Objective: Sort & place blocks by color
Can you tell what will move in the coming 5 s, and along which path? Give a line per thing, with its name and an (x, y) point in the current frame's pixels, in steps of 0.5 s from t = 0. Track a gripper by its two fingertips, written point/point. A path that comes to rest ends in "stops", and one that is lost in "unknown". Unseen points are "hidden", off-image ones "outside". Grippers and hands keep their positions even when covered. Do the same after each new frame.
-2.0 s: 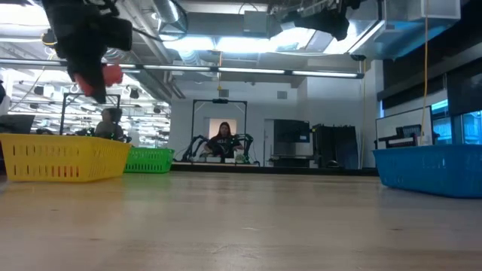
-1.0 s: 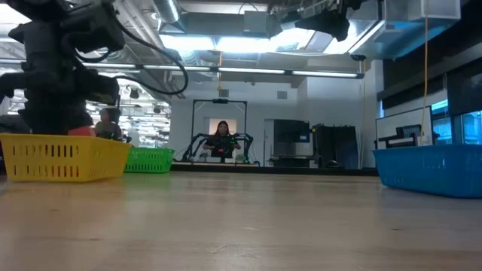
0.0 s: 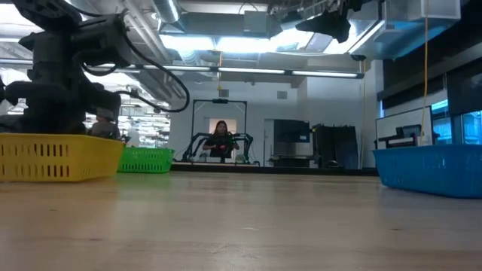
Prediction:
robot's left gripper: (58, 177)/(53, 174) (64, 167)/(60, 160) (77, 142)/(70, 129) (173, 4)/outside outside outside (82, 50)/(63, 17) outside outside outside outside

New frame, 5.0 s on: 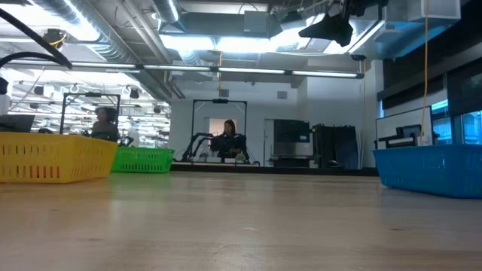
red rectangular block: hidden hidden hidden (222, 0) hidden hidden hidden hidden (121, 76) (79, 123) (50, 153)
robot's left gripper: outside outside outside outside outside outside outside outside (104, 94)/(100, 87) (62, 153)/(57, 153) (63, 154)/(51, 155)
robot's right gripper: outside/(298, 35) outside/(299, 35) outside/(291, 16) outside/(288, 4) outside/(288, 4) outside/(288, 5) outside/(289, 6) (325, 30)/(325, 30) (330, 33)/(330, 33) (324, 45)/(324, 45) (325, 43)/(325, 43)

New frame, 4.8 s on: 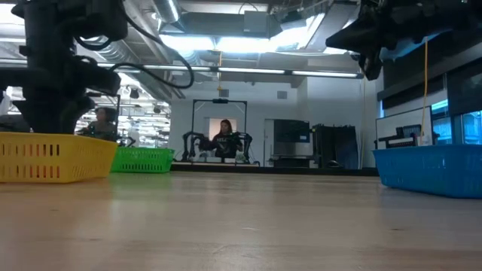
red rectangular block: (54, 152) (44, 154) (58, 130) (74, 120) (70, 132) (47, 155) (42, 160) stops
robot's left gripper: (66, 154)/(58, 154) (59, 152)/(43, 151) (75, 143)/(60, 137) (88, 133)/(75, 121) (97, 125)/(86, 115) (88, 121)/(76, 110) (150, 62)/(149, 37) (174, 12)/outside outside outside (127, 35)/(127, 35)
robot's right gripper: (324, 44)/(324, 44) (325, 42)/(325, 42) (325, 34)/(325, 34) (321, 14)/(321, 14) (215, 40)/(215, 40) (119, 61)/(119, 61) (236, 60)/(236, 61) outside outside outside outside

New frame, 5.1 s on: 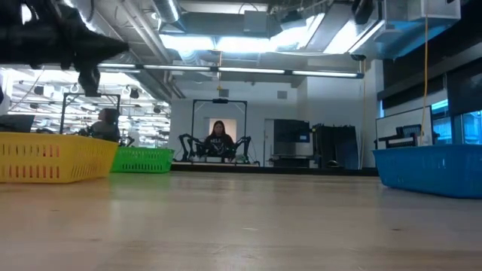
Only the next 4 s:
robot's right gripper: outside outside (374, 11)/(374, 11) (370, 84)/(370, 84) stops

